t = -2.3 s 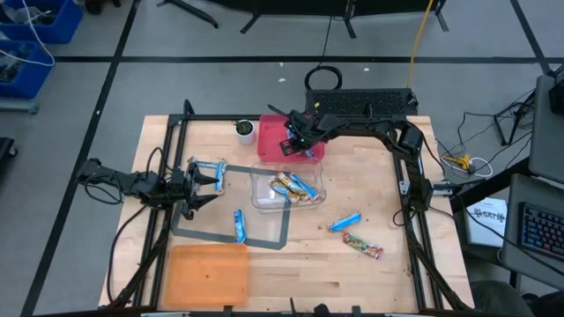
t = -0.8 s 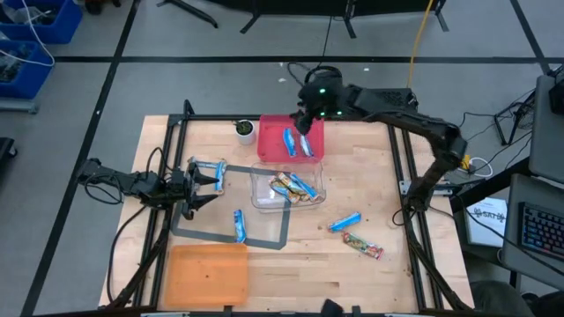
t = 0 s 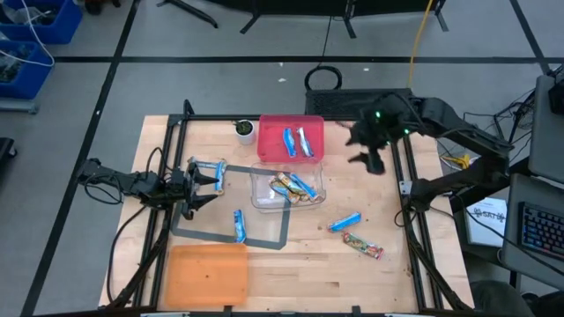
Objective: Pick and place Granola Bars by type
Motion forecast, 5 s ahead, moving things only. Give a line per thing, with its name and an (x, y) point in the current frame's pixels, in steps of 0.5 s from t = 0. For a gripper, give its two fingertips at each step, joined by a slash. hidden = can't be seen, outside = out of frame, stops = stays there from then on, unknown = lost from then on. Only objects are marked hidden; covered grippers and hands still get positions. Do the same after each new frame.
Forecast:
blue granola bar: (345, 222) (345, 222) (345, 222) (345, 222) (345, 222) (345, 222) (345, 223) (345, 224) (342, 220) (328, 207) (308, 189)
robot's right gripper: (347, 158)/(345, 144) (364, 194)/(357, 181) (358, 213)/(350, 197) (358, 222)/(349, 207) (357, 228)/(349, 213) (356, 229)/(349, 215) (352, 228)/(347, 220) (349, 224)/(349, 224) (352, 222)/(352, 222) (331, 214)/(331, 213) (313, 195)/(313, 195)

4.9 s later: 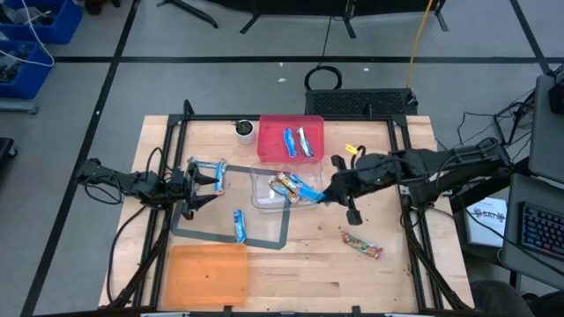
blue granola bar: (311, 194) (297, 172) (280, 165) (281, 159) (281, 153) (281, 159) (281, 171) (282, 176) stops
robot's left gripper: (219, 181)/(217, 196) (219, 181)/(217, 196) (219, 181)/(217, 196) (219, 182)/(217, 196) (207, 165)/(205, 181) (225, 156)/(227, 174) (262, 159)/(262, 180) (281, 161)/(280, 182) (288, 170)/(285, 188) (285, 183)/(285, 185) (286, 176)/(286, 177)
robot's right gripper: (317, 199)/(317, 199) (300, 182)/(300, 182) (282, 175)/(282, 174) (282, 165)/(282, 165) (283, 163)/(283, 163) (283, 168)/(283, 168) (283, 179)/(283, 179) (283, 185)/(283, 185) (284, 188)/(284, 187) (284, 188)/(284, 187) (289, 191)/(288, 178)

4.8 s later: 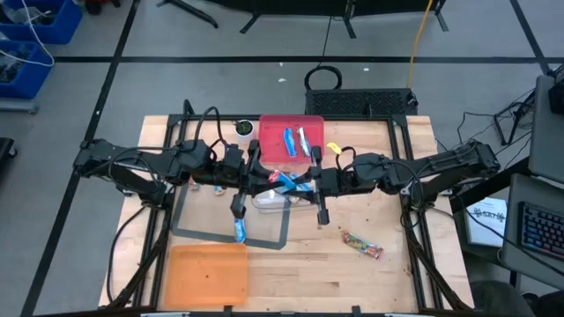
blue granola bar: (285, 180) (276, 169) (245, 173) (226, 192) (212, 214) (206, 235) (209, 255) (224, 272) (232, 275) (239, 279) (241, 277)
robot's left gripper: (286, 180)/(286, 181) (279, 166)/(279, 167) (247, 167)/(247, 167) (232, 187)/(232, 188) (215, 207)/(216, 207) (208, 229)/(208, 229) (217, 250)/(217, 250) (230, 261)/(230, 261) (237, 263)/(237, 263) (243, 269)/(243, 269) (242, 267)/(247, 266)
robot's right gripper: (284, 190)/(283, 185) (313, 181)/(311, 158) (330, 169)/(330, 146) (328, 163)/(330, 141) (328, 164)/(330, 142) (327, 164)/(330, 142) (324, 170)/(326, 148) (322, 174)/(323, 153) stops

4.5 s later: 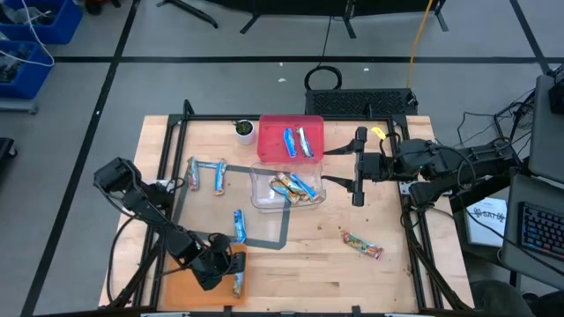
robot's left gripper: (243, 269)/(243, 269) (242, 267)/(247, 266) (241, 262)/(251, 260) (239, 252)/(249, 252) (244, 219)/(251, 223) (244, 175)/(247, 185) (247, 158)/(249, 174) (250, 155)/(251, 172) (250, 154)/(252, 171) (250, 154)/(252, 170) (249, 149)/(252, 165)
robot's right gripper: (322, 174)/(323, 153) (322, 174)/(323, 153) (322, 175)/(323, 154) (322, 175)/(323, 154) (322, 175)/(323, 155) (322, 173)/(324, 152) (323, 164)/(328, 146) (331, 178)/(334, 161) (351, 186)/(353, 169) (367, 194)/(369, 179) (369, 208)/(374, 193)

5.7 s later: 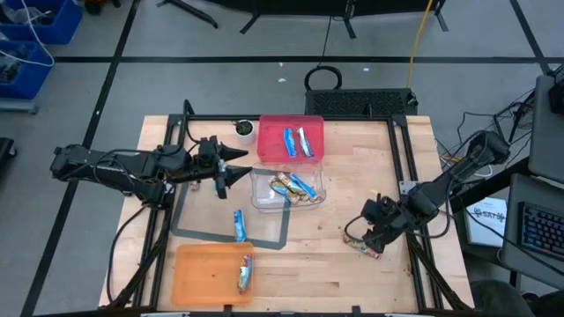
multicolored granola bar: (363, 246) (363, 246) (363, 246) (362, 245) (361, 244) (348, 229) (320, 197) (293, 170) (261, 170) (247, 179) (243, 175)
robot's left gripper: (249, 152)/(253, 167) (249, 152)/(253, 167) (250, 154)/(253, 168) (250, 155)/(253, 170) (250, 155)/(253, 170) (250, 154)/(253, 169) (250, 150)/(252, 165) (249, 151)/(249, 168) (246, 149)/(244, 167) (246, 159)/(240, 178) (246, 162)/(239, 182)
robot's right gripper: (364, 236)/(369, 224) (367, 251)/(372, 239) (369, 253)/(373, 242) (368, 252)/(371, 243) (369, 248)/(370, 247) (354, 235)/(354, 235) (323, 201)/(323, 201) (297, 170)/(297, 170) (263, 170)/(263, 170) (246, 176)/(246, 176) (245, 175)/(245, 175)

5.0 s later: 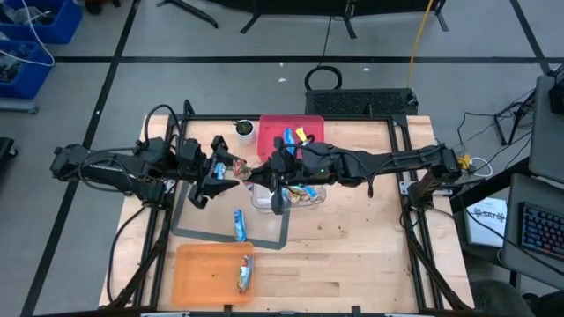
multicolored granola bar: (243, 175) (240, 176) (239, 175) (240, 176) (240, 175) (239, 178) (230, 201) (226, 228) (222, 255) (226, 263) (230, 270)
robot's left gripper: (246, 162)/(239, 182) (247, 162)/(240, 181) (246, 165)/(241, 179) (244, 171)/(243, 173) (244, 172)/(243, 173) (246, 171)/(246, 172) (237, 198)/(237, 198) (233, 224)/(233, 224) (229, 252)/(230, 252) (236, 263)/(237, 263) (240, 270)/(240, 270)
robot's right gripper: (245, 175)/(245, 175) (242, 177)/(242, 177) (241, 176)/(241, 176) (241, 181)/(241, 176) (256, 179)/(256, 157) (287, 174)/(286, 153) (300, 174)/(300, 153) (312, 170)/(311, 149) (325, 173)/(325, 153) (337, 174)/(337, 154) (342, 176)/(339, 156)

